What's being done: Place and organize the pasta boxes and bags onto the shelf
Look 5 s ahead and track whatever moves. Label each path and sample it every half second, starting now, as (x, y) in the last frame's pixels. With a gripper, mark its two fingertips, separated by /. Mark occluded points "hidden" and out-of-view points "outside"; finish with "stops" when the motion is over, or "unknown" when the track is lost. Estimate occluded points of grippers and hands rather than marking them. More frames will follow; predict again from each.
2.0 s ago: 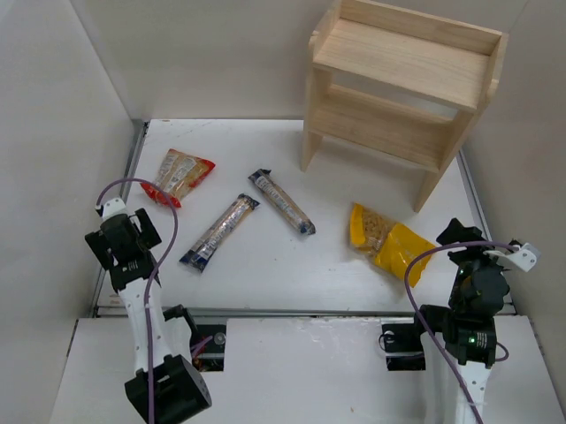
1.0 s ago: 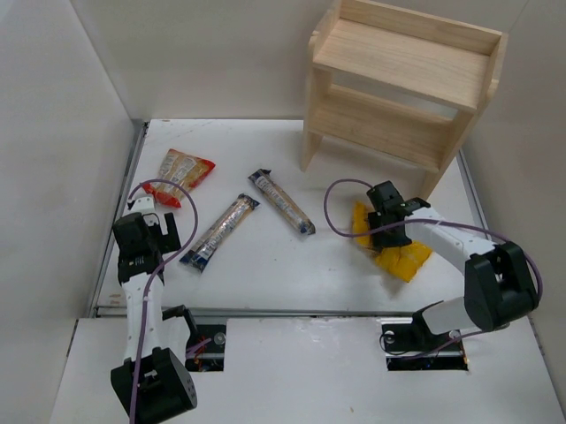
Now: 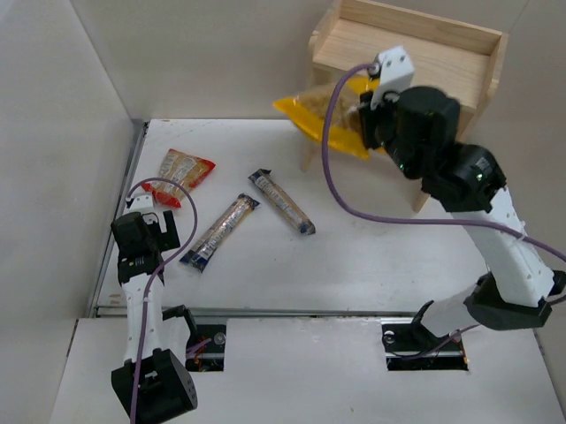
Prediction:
yellow pasta bag: (341, 117) (425, 53) (437, 46) stops
red pasta bag: (178, 177) (178, 177) (178, 177) (178, 177) (178, 177) (178, 177) (178, 175) (186, 178) (211, 141) (252, 161) (263, 166)
robot's left gripper: (134, 241)/(169, 233) (131, 238)/(167, 231) (131, 238)/(167, 230) (131, 238)/(167, 230) (146, 205)/(181, 209) (169, 166)/(193, 179) (176, 179)/(180, 181) (182, 183)/(188, 185) (204, 134)/(210, 138) outside (245, 47)/(270, 71)
robot's right gripper: (362, 110)/(366, 109) (455, 19)/(460, 19) (448, 44)/(452, 45) (446, 50)/(450, 51) (425, 30)/(467, 43) (414, 81)/(462, 79) (384, 109)/(429, 100) (388, 110)/(434, 101) (406, 118)/(453, 114) (416, 133)/(462, 132) (358, 152)/(398, 144)

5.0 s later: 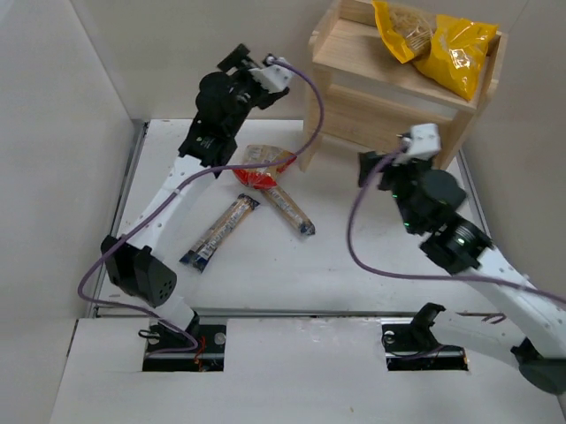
red pasta bag: (263, 166) (262, 166) (262, 166) (259, 166) (261, 171) (258, 177) hidden (359, 23) (352, 35) (356, 39) (352, 44)
blue-ended spaghetti pack: (283, 202) (283, 202) (283, 202) (283, 202) (286, 208) (303, 221) stops
robot's left gripper: (245, 48)/(270, 71) (149, 142)/(182, 145) (154, 164)/(185, 167) (154, 165)/(186, 169) (148, 166)/(181, 168) (145, 164)/(177, 167) (142, 163)/(175, 166) (139, 166)/(172, 169) (139, 168)/(172, 170) stops
robot's right gripper: (358, 152)/(397, 144) (274, 169)/(296, 179) (264, 164)/(279, 183) (258, 159)/(272, 180) (262, 171)/(267, 176) (256, 180)/(263, 177) (316, 74)/(326, 66) outside (354, 51)/(359, 43) (355, 55)/(379, 28) (346, 73)/(377, 45)

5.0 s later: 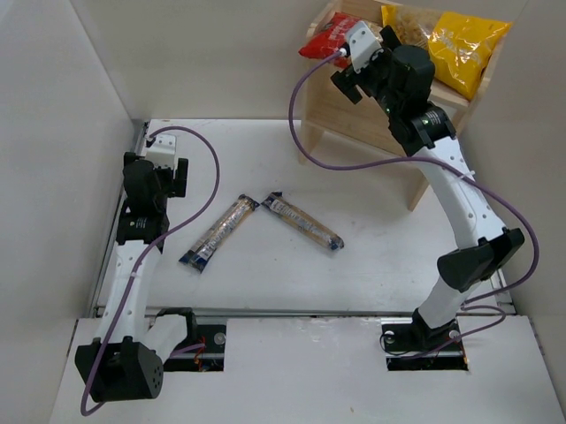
blue-ended spaghetti pack: (303, 221) (303, 221) (303, 221) (303, 221) (303, 221) (303, 221) (303, 221) (303, 221) (303, 221) (302, 220) (310, 208)
robot's left gripper: (141, 169)/(174, 173) (142, 171)/(175, 174) (142, 171)/(175, 176) (147, 171)/(179, 177) (146, 172)/(178, 177) (144, 169)/(177, 174) (145, 171)/(183, 178) (146, 172)/(184, 180) (146, 190)/(183, 197) (144, 199)/(180, 204) (143, 197)/(180, 203)
robot's right gripper: (346, 74)/(377, 46) (343, 52)/(377, 31) (344, 58)/(378, 36) (349, 73)/(384, 51) (352, 49)/(389, 32) (356, 50)/(393, 35) (376, 46)/(419, 30) (318, 113)/(348, 83) (299, 236)/(314, 215) (301, 231)/(308, 223) (310, 210)/(316, 199)

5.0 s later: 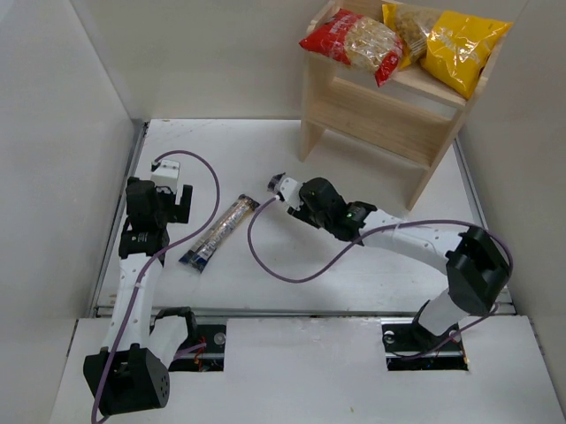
blue-ended spaghetti pack: (310, 208) (367, 131) (374, 116) stops
blue-ended spaghetti pack: (220, 232) (220, 232) (220, 232) (220, 232) (220, 232) (220, 229) (237, 202) (254, 173) (257, 168) (262, 163) (275, 170)
robot's left gripper: (143, 197)/(180, 203) (145, 199)/(181, 204) (148, 198)/(184, 204) (162, 198)/(196, 207) (214, 225)/(236, 243) (222, 223)/(228, 228) (243, 198)/(252, 200) (255, 171)/(262, 168) (262, 167)/(268, 165) (262, 160)/(270, 158) (253, 157)/(265, 155)
robot's right gripper: (310, 210)/(316, 199) (363, 137)/(369, 125) (371, 127)/(377, 116) (368, 128)/(383, 105) (342, 150)/(361, 122) (325, 172)/(348, 145) (299, 191)/(324, 171) (253, 196)/(270, 180) (245, 191)/(260, 178) (250, 183)/(257, 177) (267, 189)/(277, 181)

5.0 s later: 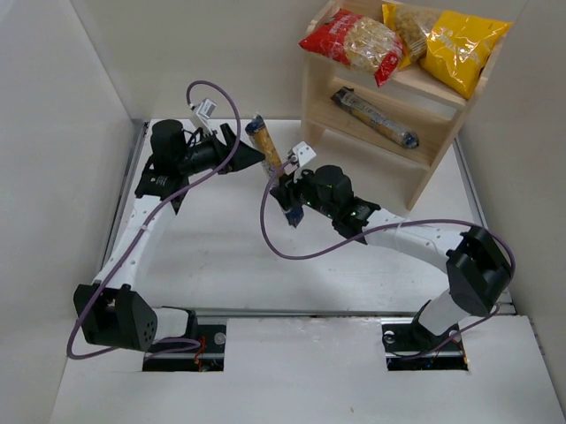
blue-ended spaghetti pack: (375, 117) (375, 117) (375, 117) (376, 117) (377, 116) (379, 112) (382, 107) stops
blue-ended spaghetti pack: (275, 170) (305, 160) (333, 141) (361, 123) (362, 123) (363, 121) (366, 118) stops
robot's left gripper: (252, 157)/(264, 155) (228, 172)/(240, 170) (227, 176)/(240, 174) (224, 176)/(237, 173) (219, 175)/(233, 172) (220, 176)/(233, 172) (220, 178)/(233, 174) (218, 178)/(231, 174) (181, 202)/(200, 196) (142, 221)/(165, 213) (132, 230)/(152, 218)
robot's right gripper: (270, 189)/(279, 182) (316, 176)/(325, 166) (373, 135)/(380, 125) (373, 135)/(379, 124) (374, 132)/(389, 107) (368, 140)/(387, 115) (376, 125)/(398, 104) (354, 146)/(376, 122) (339, 243)/(364, 224) (460, 217)/(487, 238) (476, 224)/(499, 251)

